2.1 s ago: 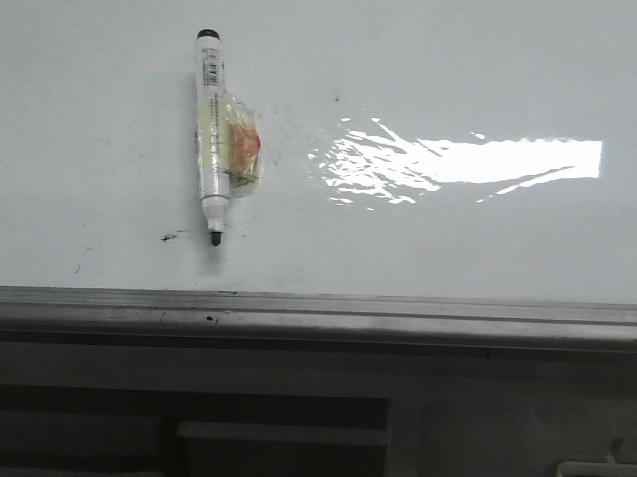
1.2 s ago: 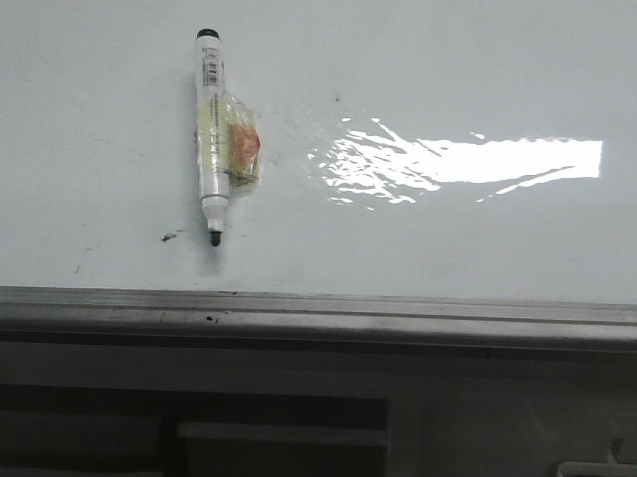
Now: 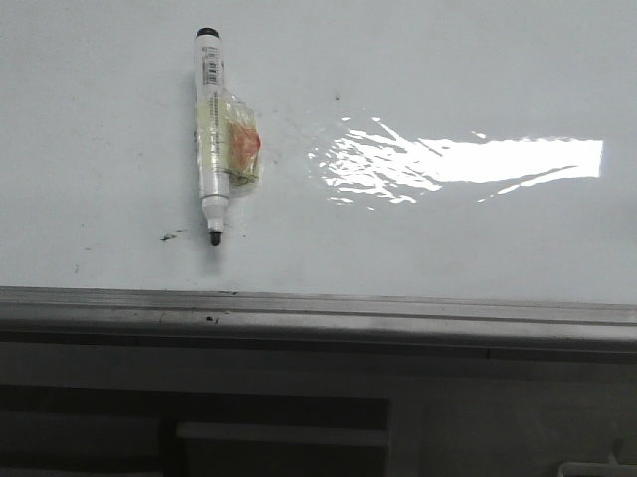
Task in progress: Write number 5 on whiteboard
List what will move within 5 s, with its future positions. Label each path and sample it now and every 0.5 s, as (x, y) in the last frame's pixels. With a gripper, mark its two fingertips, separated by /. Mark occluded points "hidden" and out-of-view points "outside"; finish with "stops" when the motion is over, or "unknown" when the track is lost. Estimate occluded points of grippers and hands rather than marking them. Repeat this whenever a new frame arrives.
white marker with taped red magnet: (213, 137) (213, 137) (213, 137) (213, 137) (300, 121) (346, 122) (364, 134) (383, 149) (370, 114) (362, 17) (425, 0)
left gripper: outside outside (195, 91)/(118, 134) (257, 181)/(191, 204) (291, 221)/(254, 193) (314, 244)/(291, 191) (330, 256)/(311, 194) (337, 270)/(311, 196) (346, 262)/(315, 184) outside outside
right gripper: outside outside outside outside outside outside (324, 179)/(398, 149) (295, 140)/(382, 120) (299, 97)/(375, 83) (317, 0)/(363, 0) outside

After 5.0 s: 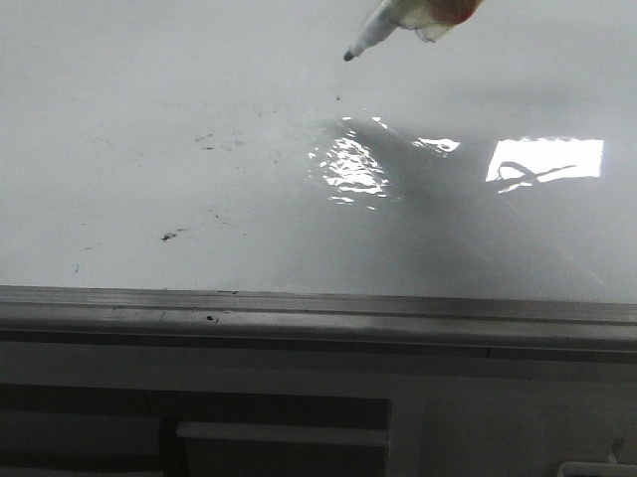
white marker with taped red magnet: (425, 0) (457, 19) (452, 70) (474, 103) (467, 149) (448, 91) (449, 58) (451, 54) (516, 42) (508, 22) (478, 2)
right gripper: outside (429, 6)/(466, 0) (414, 51)/(458, 41) (435, 85)/(480, 72) (425, 133)/(473, 117) (403, 71)/(452, 57) (406, 37)/(454, 25) (410, 33)/(457, 22) (480, 18)/(523, 8) outside outside

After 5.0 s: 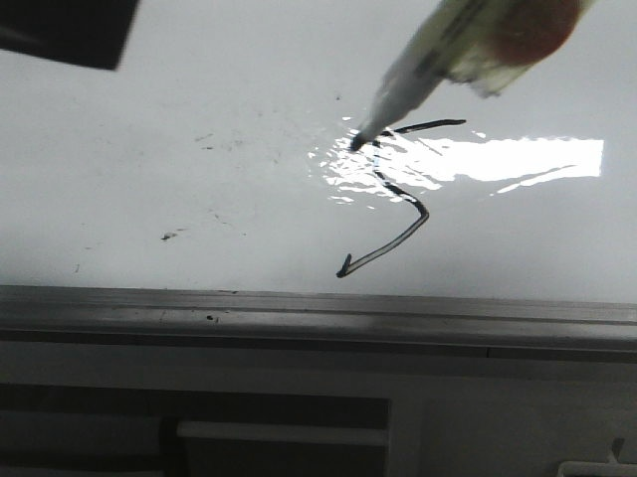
white marker with taped red magnet: (478, 2) (311, 52) (299, 41) (288, 45) (223, 81) (194, 110) (210, 122) (195, 124) (180, 125) (168, 126) (168, 126)
left gripper: (122, 45)/(95, 10) (269, 159)/(249, 104) (265, 155)/(244, 94) (263, 153)/(238, 103) (222, 161)/(186, 142) (210, 171)/(171, 168) (235, 177)/(199, 174) (217, 135)/(156, 145) (199, 93)/(112, 116) (185, 60)/(78, 93) outside
right gripper: outside (241, 30)/(318, 0) (235, 14)/(311, 0) outside outside outside outside outside outside outside outside

